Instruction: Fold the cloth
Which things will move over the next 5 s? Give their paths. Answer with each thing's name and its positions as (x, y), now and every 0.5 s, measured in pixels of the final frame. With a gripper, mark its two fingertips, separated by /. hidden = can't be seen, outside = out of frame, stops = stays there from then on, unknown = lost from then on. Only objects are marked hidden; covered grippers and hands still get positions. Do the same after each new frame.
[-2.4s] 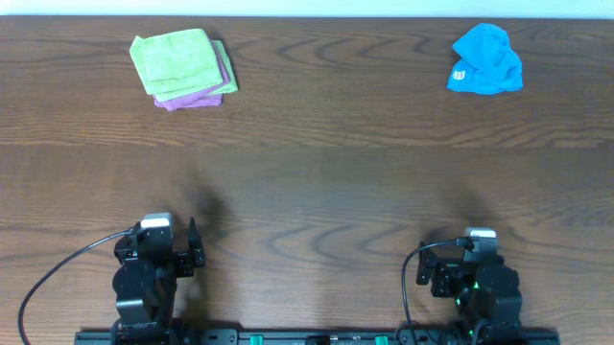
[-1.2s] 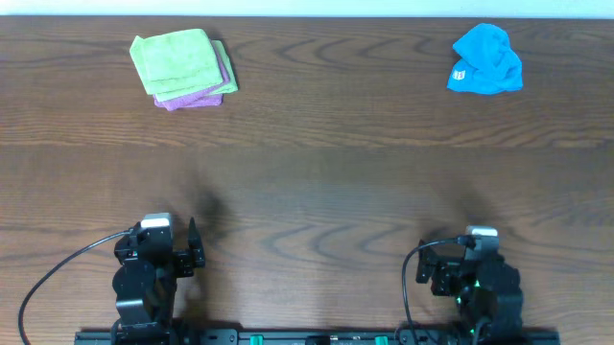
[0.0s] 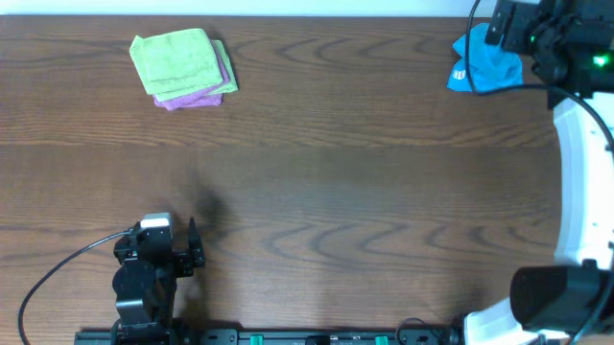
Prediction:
blue cloth: (486, 63) (486, 63) (486, 63) (486, 65) (455, 84) (406, 115) (364, 153) (328, 196) (313, 152) (333, 118) (337, 115)
robot's left gripper: (142, 223)/(191, 220) (142, 223)/(191, 220) (142, 223)/(191, 220) (142, 223)/(191, 220) (142, 223)/(191, 220) (142, 223)/(191, 220) (142, 223)/(191, 220) (142, 223)/(191, 220) (142, 223)/(191, 220) (142, 224)/(191, 219) (157, 218)/(203, 213)
robot's right gripper: (498, 8)/(558, 16) (484, 18)/(531, 26) (481, 52)/(520, 64) (500, 70)/(505, 72) (482, 63)/(482, 63) (418, 90)/(418, 90) (372, 160)/(372, 160) (346, 203)/(346, 203) (323, 124)/(323, 124) (391, 81)/(437, 79) (346, 113)/(385, 108)

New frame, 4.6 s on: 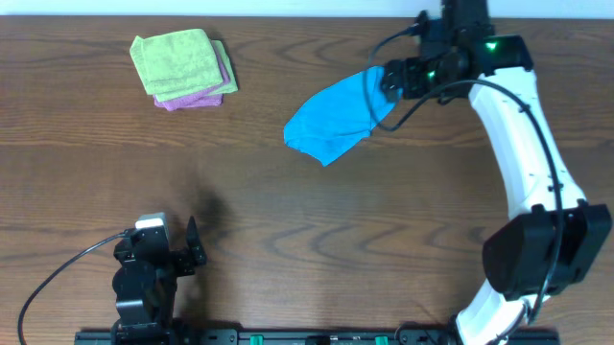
blue cloth: (338, 115) (337, 115) (337, 115) (336, 115) (334, 113) (333, 108) (332, 103) stops
robot's left gripper: (144, 224)/(192, 218) (154, 212)/(201, 205) (180, 177)/(221, 166) (196, 180)/(233, 168) (196, 180)/(233, 168) (196, 180)/(233, 168) (197, 182)/(233, 171) (197, 186)/(234, 174) (194, 185)/(232, 174) stops
robot's right gripper: (373, 90)/(417, 86) (344, 124)/(380, 120) (339, 125)/(372, 126) (344, 138)/(366, 139) (355, 136)/(355, 136) (319, 86)/(319, 86) (296, 52)/(298, 52) (291, 90)/(325, 76) (293, 101)/(331, 84) (290, 117)/(320, 103) (289, 130)/(314, 119)

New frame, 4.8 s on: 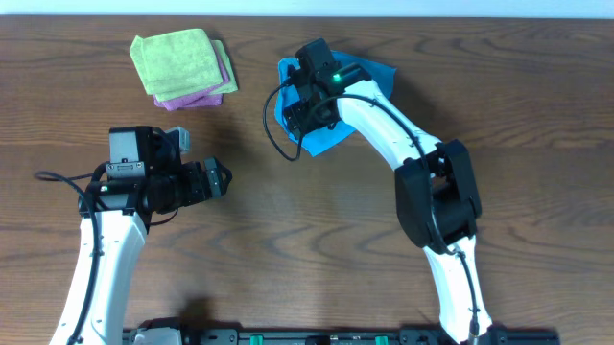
blue cloth: (330, 99) (330, 99) (334, 103) (352, 126) (358, 132) (360, 132) (366, 133) (387, 131) (406, 127) stops
robot's left gripper: (192, 186)/(230, 175) (192, 186)/(230, 175) (192, 186)/(230, 175) (192, 184)/(230, 173) (192, 182)/(230, 171) (192, 182)/(230, 171) (192, 182)/(230, 171) (193, 182)/(231, 171) (214, 178)/(253, 169) (249, 152)/(288, 140) (289, 152)/(327, 142)
robot's right gripper: (289, 129)/(317, 117) (295, 132)/(309, 126) (318, 135)/(318, 135) (374, 135)/(375, 135) (423, 134)/(446, 135) (369, 146)/(395, 136) (387, 152)/(387, 152) (438, 125)/(456, 123) (417, 122)/(442, 125) (458, 165)/(478, 179) (453, 170)/(470, 185)

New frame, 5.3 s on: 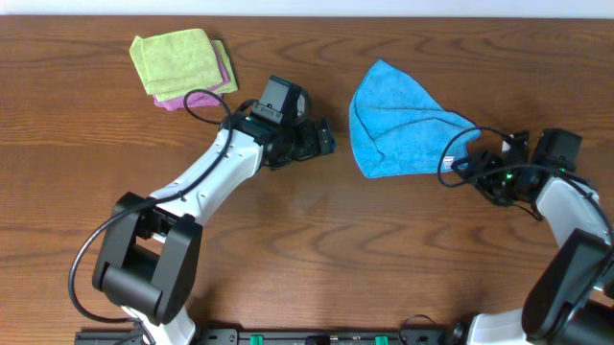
blue cloth: (406, 127) (406, 127) (406, 127) (406, 127) (406, 127) (407, 127) (400, 131) (372, 142) (371, 123) (369, 97) (368, 71)
robot's left gripper: (298, 154)/(335, 143) (310, 145)/(345, 132) (340, 147)/(368, 128) (359, 160)/(388, 142) (357, 157)/(388, 141) (364, 156)/(369, 153) (350, 158)/(351, 157) (320, 179)/(321, 179) (327, 128)/(328, 128) (316, 62)/(316, 62) (300, 45)/(301, 44)
robot's right gripper: (454, 164)/(470, 178) (449, 160)/(461, 172) (443, 156)/(451, 164) (448, 160)/(450, 163) (449, 162)/(449, 162) (448, 165)/(448, 165) (439, 174)/(439, 174) (410, 186)/(410, 186) (423, 120)/(423, 120) (430, 58)/(430, 58) (426, 25)/(426, 25)

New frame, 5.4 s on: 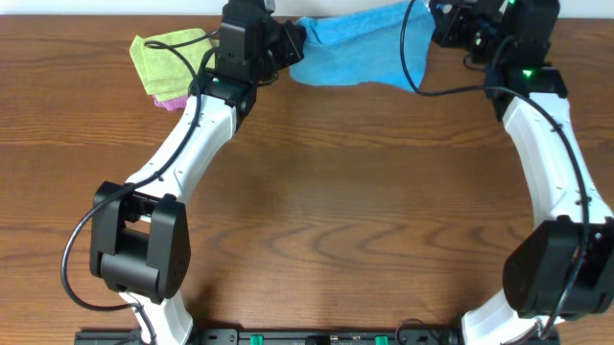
blue cloth: (366, 49) (363, 78) (354, 104) (346, 132) (339, 163) (336, 191) (339, 205) stops
robot's left gripper: (301, 30)/(302, 29) (303, 63)/(304, 63) (292, 119)/(293, 119) (288, 157)/(289, 156) (284, 214)/(285, 213) (279, 249)/(280, 249) (270, 257)/(270, 257) (276, 232)/(287, 230) (297, 211)/(312, 207) (302, 218)/(307, 217) (300, 217)/(304, 216)
robot's right gripper: outside (428, 35)/(428, 35) (417, 92)/(417, 92) (411, 131)/(411, 131) (401, 198)/(401, 198) (401, 231)/(401, 231) (399, 202)/(417, 205) (401, 158)/(422, 161) (390, 155)/(404, 159) (382, 151)/(395, 156) (381, 152)/(393, 157)

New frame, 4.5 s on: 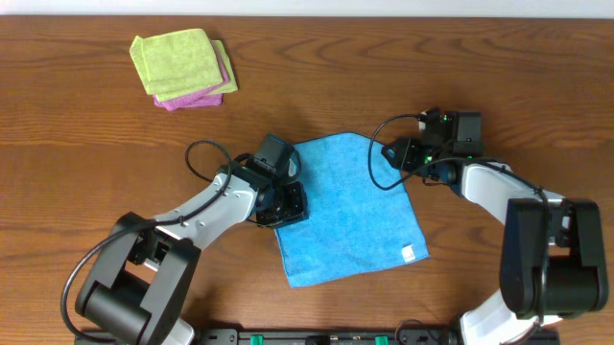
robot's left gripper: (302, 218)/(307, 217) (300, 217)/(304, 216) (299, 218)/(303, 217) (297, 219)/(300, 218) (296, 220)/(299, 219) (296, 220)/(299, 219) (296, 220)/(299, 220) (296, 220)/(298, 219) (290, 218)/(297, 216) (266, 220)/(285, 212) (261, 259)/(290, 235)
robot's right gripper: (382, 151)/(395, 156) (381, 152)/(393, 157) (376, 143)/(386, 148) (374, 129)/(380, 132) (380, 143)/(386, 147) (385, 141)/(392, 145) (365, 145)/(374, 147) (366, 125)/(374, 127) (366, 105)/(375, 108) (425, 160)/(440, 167) (427, 207)/(442, 219)

